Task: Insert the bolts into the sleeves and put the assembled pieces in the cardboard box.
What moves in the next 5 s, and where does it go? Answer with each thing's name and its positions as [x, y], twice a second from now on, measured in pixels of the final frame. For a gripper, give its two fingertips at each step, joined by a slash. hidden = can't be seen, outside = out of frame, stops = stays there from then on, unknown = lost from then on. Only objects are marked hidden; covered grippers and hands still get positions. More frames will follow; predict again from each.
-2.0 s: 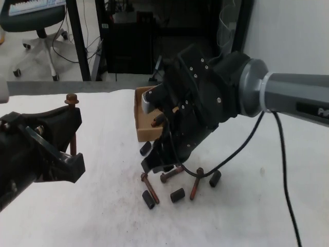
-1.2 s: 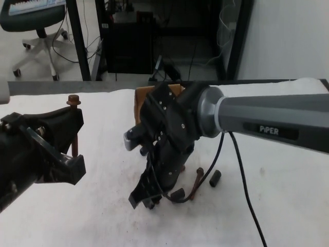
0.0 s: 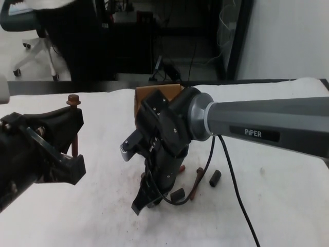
right gripper: [150, 205]/[159, 199] [147, 204]/[157, 197] [147, 204]/[156, 197] [143, 204]/[155, 197] [143, 196]/[155, 189] [143, 203]/[155, 197] [143, 207]/[155, 202] [143, 208]/[154, 204] [142, 207]/[153, 203] [143, 206]/[153, 202] [144, 206]/[154, 202]

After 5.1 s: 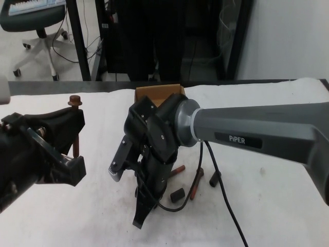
rusty bolt: [76, 127] [76, 127] [76, 127] [79, 114] [84, 93] [94, 77] [121, 81] [139, 93] [143, 103] [141, 97] [141, 93]
black sleeve: hidden hidden hidden hidden hidden [139, 144] [160, 149] [154, 149] [149, 136] [147, 134] [148, 133]
left gripper: [81, 117]/[75, 113] [81, 117]/[75, 113] [81, 117]/[75, 113] [84, 105]/[77, 100] [89, 84]/[82, 79] [98, 68]/[92, 62] [125, 73]/[120, 66] [142, 85]/[138, 79] [146, 96]/[142, 89] [144, 90]/[140, 83] [144, 87]/[140, 80]
right gripper: [144, 206]/[154, 202] [144, 205]/[153, 201] [144, 205]/[153, 201] [141, 191]/[148, 186] [135, 168]/[139, 161] [137, 150]/[139, 140] [157, 157]/[159, 144] [151, 155]/[154, 144] [146, 142]/[149, 131] [145, 140]/[147, 129] [145, 139]/[148, 128]

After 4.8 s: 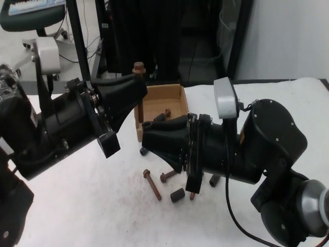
rusty bolt: [140, 93] [142, 94] [145, 96] [147, 98] [146, 95] [148, 93] [147, 85] [147, 89] [147, 95] [147, 99] [147, 100]
black sleeve: [148, 132] [149, 134] [150, 135] [151, 136] [143, 137] [149, 131] [146, 143] [148, 143] [151, 139] [153, 137] [153, 137]
left gripper: [143, 86]/[139, 80] [146, 88]/[142, 81] [149, 90]/[144, 83] [151, 92]/[146, 84] [150, 90]/[145, 82] [150, 90]/[145, 82] [149, 82]/[144, 75] [149, 85]/[144, 78] [149, 91]/[144, 84] [149, 95]/[144, 87] [149, 96]/[144, 89]
right gripper: [144, 139]/[147, 128] [146, 140]/[148, 129] [147, 142]/[150, 130] [148, 143]/[151, 131] [140, 145]/[143, 132] [147, 138]/[149, 126] [144, 150]/[146, 138] [145, 149]/[148, 138] [148, 146]/[151, 134] [150, 144]/[153, 132] [150, 144]/[153, 132]

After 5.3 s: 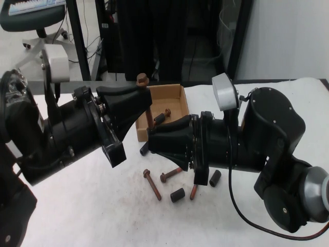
rusty bolt: [147, 102] [146, 100] [145, 95] [147, 109] [149, 127] [159, 95] [173, 73] [175, 102] [174, 106] [170, 103] [166, 104]
black sleeve: [153, 137] [150, 129] [149, 123] [149, 122] [149, 122] [158, 87] [171, 67] [172, 97] [171, 102] [167, 99] [163, 101]
left gripper: [149, 97]/[144, 90] [148, 95]/[143, 88] [152, 106]/[140, 94] [145, 104]/[131, 91] [134, 98]/[119, 85] [103, 75]/[95, 68] [90, 62]/[84, 58] [86, 73]/[80, 68] [85, 78]/[79, 73] stops
right gripper: [150, 144]/[153, 132] [148, 135]/[150, 124] [146, 129]/[149, 118] [146, 128]/[149, 117] [146, 128]/[149, 116] [155, 92]/[158, 82] [168, 71]/[172, 63] [169, 101]/[174, 93] [169, 106]/[173, 97] [165, 103]/[169, 94] [160, 101]/[164, 91]

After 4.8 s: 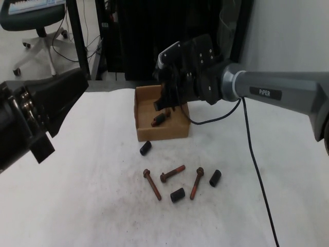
rusty bolt: [168, 101] [165, 108] [165, 111] [165, 113] [165, 114] [165, 116] hidden hidden hidden hidden hidden
black sleeve: [164, 97] [161, 107] [161, 110] [161, 112] [161, 114] [161, 116] hidden hidden hidden hidden hidden
bolt with black sleeve: [161, 118] [163, 121] [168, 124] [169, 125] [169, 125] [169, 125] hidden hidden hidden hidden hidden
left gripper: [85, 79]/[79, 74] [86, 80]/[80, 74] [87, 83]/[81, 77] [91, 99]/[86, 93] [96, 118]/[92, 113] [101, 138]/[98, 132] [81, 130]/[77, 124] [69, 127]/[64, 121] [69, 132]/[64, 125] stops
right gripper: [162, 101]/[167, 93] [156, 101]/[161, 87] [162, 75]/[166, 61] [163, 100]/[168, 87] [162, 140]/[168, 128] [161, 180]/[169, 170] [155, 175]/[163, 166] [150, 175]/[160, 167] [148, 183]/[159, 175] [147, 187]/[157, 180] [147, 185]/[155, 179]

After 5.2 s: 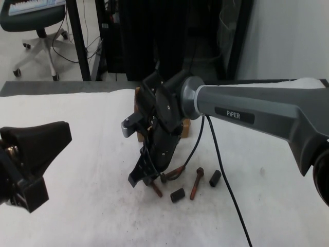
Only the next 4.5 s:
rusty bolt: [152, 183] [152, 160] [177, 130] [219, 96] [261, 61] [260, 65] [258, 69] stops
left gripper: [69, 134]/[64, 127] [70, 140]/[64, 134] [89, 143]/[82, 137] [121, 144]/[112, 138] [153, 145]/[141, 139] [152, 148]/[141, 143] [151, 151]/[142, 146] [149, 155]/[141, 150] [147, 160]/[139, 154] [144, 165]/[137, 158]
right gripper: [147, 183]/[153, 178] [146, 160]/[152, 155] [171, 129]/[177, 124] [214, 93]/[219, 88] [257, 57]/[261, 52] [255, 61]/[260, 56] [253, 65]/[258, 60] stops

